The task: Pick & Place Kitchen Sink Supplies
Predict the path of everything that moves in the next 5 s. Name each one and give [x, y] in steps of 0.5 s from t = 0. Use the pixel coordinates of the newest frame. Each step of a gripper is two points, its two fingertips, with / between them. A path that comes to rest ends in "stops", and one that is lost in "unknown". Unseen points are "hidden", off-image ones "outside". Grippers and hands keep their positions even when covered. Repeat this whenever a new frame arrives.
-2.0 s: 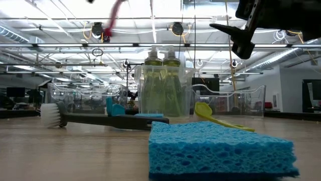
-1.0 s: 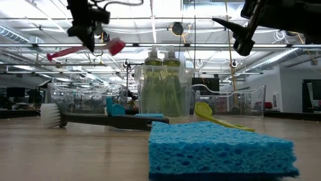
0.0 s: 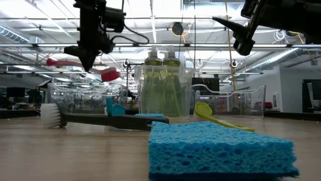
red dish brush: [85, 67] [84, 71] [83, 75] [87, 94] [88, 98] stops
robot's left gripper: [88, 71]/[87, 71] [87, 76]/[86, 77] [87, 77]/[85, 78] [87, 78]/[85, 78] [83, 57]/[83, 58] [102, 32]/[106, 28] [111, 37]/[118, 33] [114, 70]/[122, 68] [107, 88]/[115, 88] [103, 89]/[119, 88] [98, 104]/[122, 104]
robot's right gripper: outside/[212, 17] outside/[212, 16] outside/[212, 15] outside/[212, 15] outside/[213, 15] outside/[213, 15] outside/[218, 7] outside/[220, 4] stops

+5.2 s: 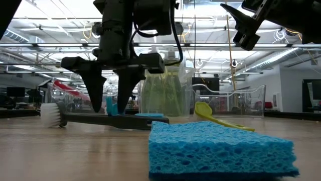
teal dish brush: [114, 109] [113, 109] [106, 109] [106, 85] [85, 29] [60, 22] [74, 33] [83, 41] [82, 54] [82, 68] [82, 81]
robot's left gripper: [94, 110]/[115, 112] [104, 111]/[111, 111] [107, 111]/[109, 111] [107, 86]/[108, 86] [86, 32]/[86, 32] [61, 27]/[61, 26] [79, 35]/[79, 35] [84, 40]/[84, 40] [87, 53]/[87, 53] [93, 67]/[93, 67] [85, 83]/[84, 84]

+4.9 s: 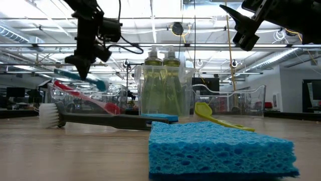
teal dish brush: [82, 78] [82, 93] [85, 102] [92, 110] stops
robot's left gripper: [85, 79]/[85, 80] [88, 94]/[88, 94] [88, 100]/[88, 100] [93, 100]/[91, 101] [101, 61]/[102, 62] [100, 31]/[102, 28] [98, 47]/[99, 44] [84, 51]/[85, 48] [81, 48]/[80, 45] [79, 45]/[78, 42] [78, 44]/[77, 41]
robot's right gripper: outside/[220, 4] outside/[217, 9] outside/[217, 9] outside/[217, 9] outside/[217, 8] outside/[215, 14] [225, 5]/[223, 38] [212, 31]/[222, 58] [209, 50]/[227, 71] [201, 84]/[225, 99] [202, 102]/[225, 110]

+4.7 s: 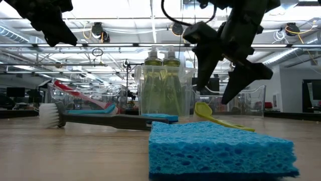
yellow-green dish brush: [219, 119] [219, 119] [224, 120] [228, 109] [203, 62] [167, 12] [161, 4] [162, 5] [163, 7] [164, 1] [163, 1]
robot's left gripper: [78, 44]/[77, 41] [79, 44]/[78, 41] [79, 45]/[78, 42] [79, 45]/[77, 42] [80, 40]/[79, 37] [98, 8]/[97, 1] outside outside outside [139, 2]/outside outside
robot's right gripper: [199, 91]/[222, 103] [199, 115]/[222, 122] [212, 126]/[223, 128] [213, 121]/[216, 122] [182, 61]/[185, 63] [150, 3]/[151, 7] outside outside outside outside outside

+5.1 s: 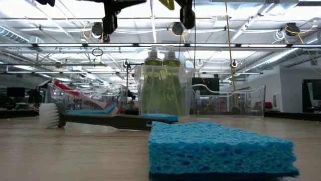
yellow-green dish brush: [163, 1] [160, 2] [162, 1] [162, 1] [161, 1] [161, 1] [160, 1] [150, 3] [118, 13] [97, 30] [83, 33]
robot's left gripper: outside outside [145, 1]/outside [147, 6]/outside [155, 8]/outside outside outside outside [123, 12]/[124, 8] [103, 31]/[104, 28] [91, 33]/[92, 33]
robot's right gripper: outside outside outside outside outside outside outside outside/[150, 3] outside outside outside

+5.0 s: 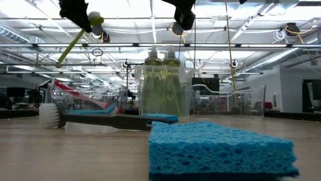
yellow-green dish brush: [83, 33] [83, 54] [85, 72] [87, 86] [89, 99] [90, 109] stops
robot's left gripper: [91, 33]/[92, 33] [93, 56]/[93, 56] [95, 76]/[94, 76] [96, 82]/[95, 83] [90, 76]/[90, 76] [84, 34]/[86, 30] [85, 13]/[88, 3] [75, 26]/[76, 16] [72, 30]/[73, 19] stops
robot's right gripper: outside outside outside outside outside outside outside outside/[158, 9] [126, 12]/[128, 29] [115, 58]/[121, 72] [122, 117]/[128, 122]

